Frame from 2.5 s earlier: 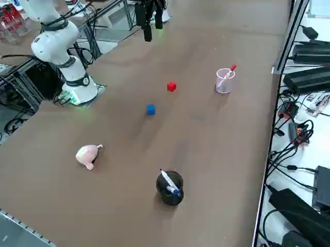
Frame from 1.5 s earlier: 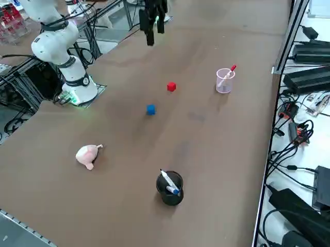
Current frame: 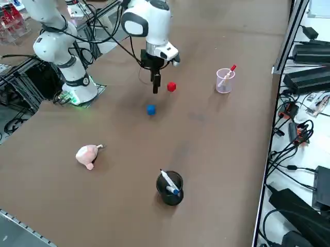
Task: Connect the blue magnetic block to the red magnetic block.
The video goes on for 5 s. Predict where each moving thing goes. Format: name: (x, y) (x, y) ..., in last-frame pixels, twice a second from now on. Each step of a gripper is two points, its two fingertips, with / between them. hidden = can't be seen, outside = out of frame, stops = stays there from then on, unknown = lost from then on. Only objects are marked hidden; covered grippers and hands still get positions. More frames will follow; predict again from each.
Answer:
blue magnetic block: (151, 110) (151, 110) (151, 110) (151, 110) (153, 111) (156, 111) (160, 110) (162, 109) stops
gripper: (155, 93)/(153, 82) (156, 107)/(153, 96) (153, 115)/(150, 104) (151, 117)/(149, 107) (150, 117)/(149, 110) (154, 113)/(155, 107) (159, 110)/(163, 105) (159, 113)/(163, 107) (162, 107)/(169, 96) (165, 83)/(172, 72) (166, 80)/(177, 72)

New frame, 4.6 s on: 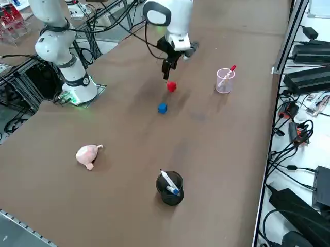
red magnetic block: (171, 86) (171, 86) (171, 86) (171, 86) (171, 86) (171, 86) (173, 87) (176, 88) (178, 90) (174, 95) (170, 100)
gripper: (166, 79)/(174, 70) (166, 81)/(177, 74) (162, 84)/(174, 79) (162, 86)/(173, 80) (164, 90)/(175, 84) (165, 90)/(173, 87) (169, 87)/(176, 85) (174, 89)/(182, 88) (175, 89)/(184, 90) (170, 96)/(178, 98) (168, 98)/(175, 101)

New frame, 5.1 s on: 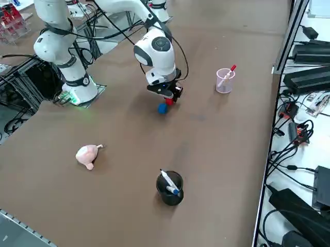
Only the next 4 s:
gripper: (167, 98)/(175, 101) (164, 100)/(172, 103) (164, 101)/(171, 104) (162, 99)/(175, 104) (168, 86)/(184, 88) (167, 63)/(186, 60) (163, 58)/(181, 48) (157, 57)/(171, 45) (154, 35)/(165, 23)

